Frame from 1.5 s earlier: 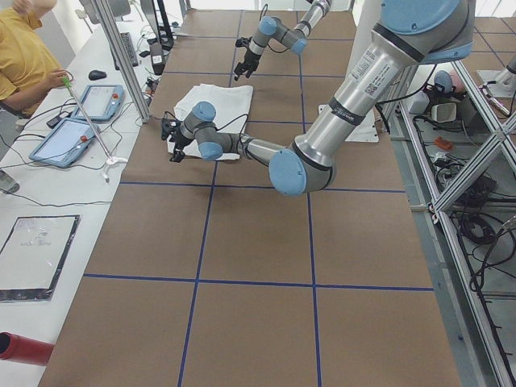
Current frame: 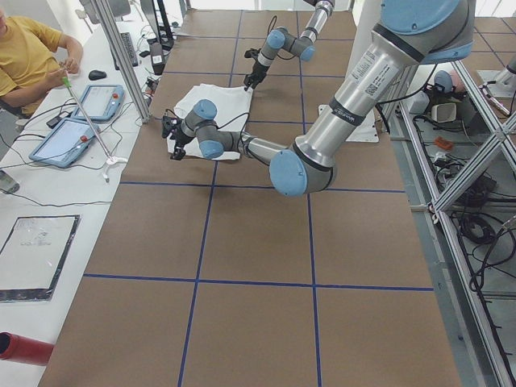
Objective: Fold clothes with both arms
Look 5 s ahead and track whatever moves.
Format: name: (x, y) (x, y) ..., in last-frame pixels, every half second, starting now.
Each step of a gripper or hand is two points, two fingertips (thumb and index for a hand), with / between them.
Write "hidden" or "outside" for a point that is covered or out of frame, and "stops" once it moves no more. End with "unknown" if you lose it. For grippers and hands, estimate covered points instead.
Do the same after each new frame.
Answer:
white T-shirt: (212, 122) (212, 122) (212, 122) (212, 122) (212, 121) (213, 121) (232, 114) (259, 108) (270, 106) stops
robot's left gripper: (172, 158)/(172, 140) (172, 158)/(172, 140) (173, 158)/(172, 140) (172, 158)/(172, 140) (172, 157)/(172, 139) (172, 156)/(172, 138) (186, 137)/(188, 118) (221, 119)/(222, 98) (242, 116)/(241, 97) (255, 123)/(252, 104) (268, 135)/(263, 119)
robot's right gripper: (245, 91)/(252, 89) (246, 89)/(254, 87) (247, 90)/(255, 88) (247, 91)/(254, 89) (247, 91)/(252, 90) (250, 88)/(250, 88) (274, 83)/(275, 83) (311, 85)/(311, 84) (326, 87)/(329, 83) (306, 78)/(314, 72) (279, 71)/(288, 68)

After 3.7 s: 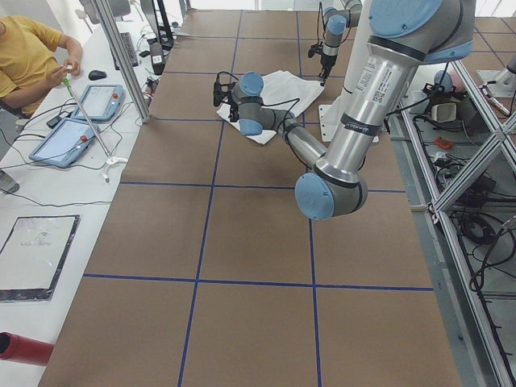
white T-shirt: (270, 106) (270, 106) (271, 106) (271, 106) (271, 106) (271, 106) (266, 108) (261, 110) (251, 115) (236, 122) (237, 122)
robot's left gripper: (229, 117)/(230, 97) (248, 118)/(245, 98) (260, 128)/(255, 111) (270, 138)/(266, 123) (270, 142)/(266, 130) (269, 144)/(266, 133) (268, 144)/(265, 136) (253, 139)/(253, 139) (215, 135)/(215, 135) (184, 137)/(184, 136) (181, 140)/(182, 127)
robot's right gripper: (321, 86)/(321, 86) (323, 84)/(328, 78) (293, 74)/(302, 69) (275, 71)/(284, 68) (272, 74)/(282, 71) (271, 74)/(281, 71) (270, 74)/(280, 71) (269, 73)/(279, 70) (267, 72)/(277, 69) (264, 76)/(274, 73) (271, 87)/(281, 84)

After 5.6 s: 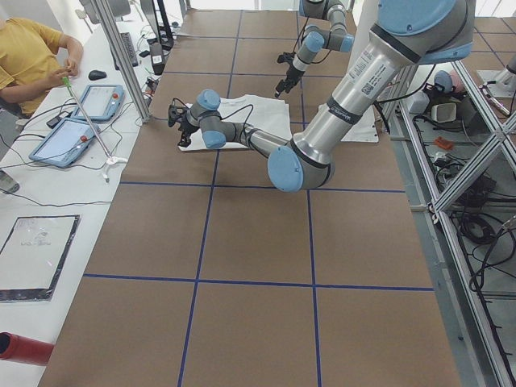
robot's left gripper: (180, 145)/(181, 131) (184, 146)/(185, 132) (186, 147)/(187, 134) (187, 148)/(188, 134) (187, 149)/(188, 135) (188, 151)/(189, 137) (189, 152)/(190, 138) stops
robot's right gripper: (276, 98)/(285, 93) (279, 102)/(287, 97) (280, 104)/(287, 99) (280, 105)/(287, 100) (280, 105)/(286, 101) (280, 105)/(286, 102) (279, 105)/(285, 101) (278, 105)/(285, 100) (278, 105)/(284, 101) (279, 106)/(282, 103) (280, 104)/(281, 104)

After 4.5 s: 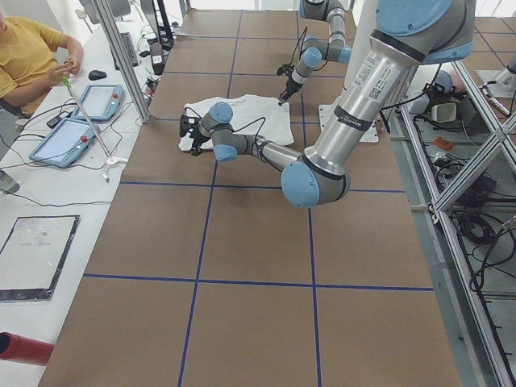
white T-shirt: (238, 123) (238, 123) (238, 123) (239, 122) (241, 122) (241, 122) (241, 122) (241, 122) (244, 121) (248, 120) (252, 118)
robot's left gripper: (190, 153)/(191, 138) (192, 153)/(193, 139) (218, 138)/(217, 123) (265, 128)/(262, 113) (284, 135)/(278, 122) (290, 144)/(283, 132) (295, 148)/(288, 136) (293, 148)/(289, 141) (292, 139)/(292, 138) (304, 118)/(304, 118) (302, 106)/(302, 106)
robot's right gripper: (279, 105)/(282, 103) (280, 104)/(281, 104) (280, 102)/(281, 102) (285, 103)/(285, 102) (286, 102)/(287, 102) (286, 102)/(287, 102) (286, 102)/(287, 102) (286, 102)/(287, 102) (287, 102)/(287, 101) (297, 95)/(297, 94) (296, 82)/(297, 82)

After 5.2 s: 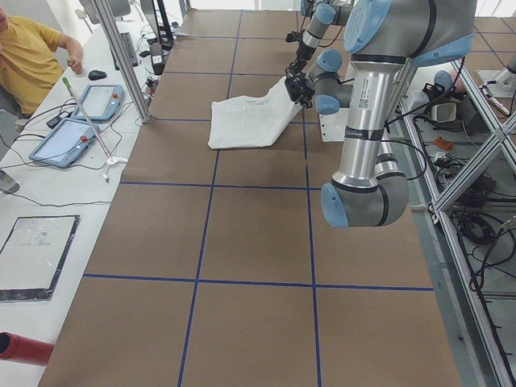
white T-shirt: (253, 118) (249, 119) (244, 121) (239, 122) (235, 121) stops
hand on the left: outside outside outside outside outside outside (39, 35)/(44, 35) (50, 46)/(55, 48) (66, 62)/(69, 67) (73, 69)/(75, 76) (72, 69)/(75, 76)
robot's left gripper: (295, 103)/(295, 102) (269, 108)/(269, 107) (248, 115)/(248, 114) (232, 126)/(232, 125) (225, 129)/(224, 129) (208, 140)/(208, 136) (202, 146)/(202, 128) (194, 159)/(200, 140) (184, 200)/(196, 179) (179, 237)/(194, 214) (192, 242)/(206, 218)
robot's right gripper: (288, 81)/(289, 81) (269, 82)/(269, 81) (249, 87)/(249, 86) (231, 94)/(232, 93) (220, 98)/(221, 98) (208, 92)/(213, 89) (203, 79)/(212, 72) (215, 59)/(219, 51) (227, 25)/(229, 19) (240, 11)/(241, 7) (243, 14)/(243, 9)

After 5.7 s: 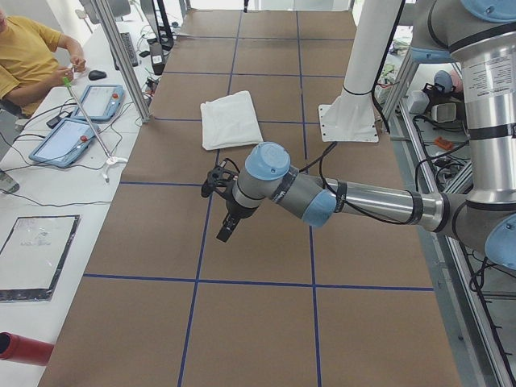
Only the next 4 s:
robot's left gripper: (222, 236)/(235, 211) (227, 243)/(237, 217) (227, 247)/(236, 221) (225, 250)/(234, 223) (221, 255)/(230, 228) (207, 249)/(218, 223) (197, 241)/(209, 216) (202, 257)/(212, 230) (200, 260)/(211, 233)
robot's right gripper: (245, 13)/(246, 7) (252, 12)/(249, 4) (253, 11)/(250, 4) (252, 12)/(249, 5) (254, 12)/(251, 5) (255, 11)/(252, 4) (257, 9)/(255, 3) stops

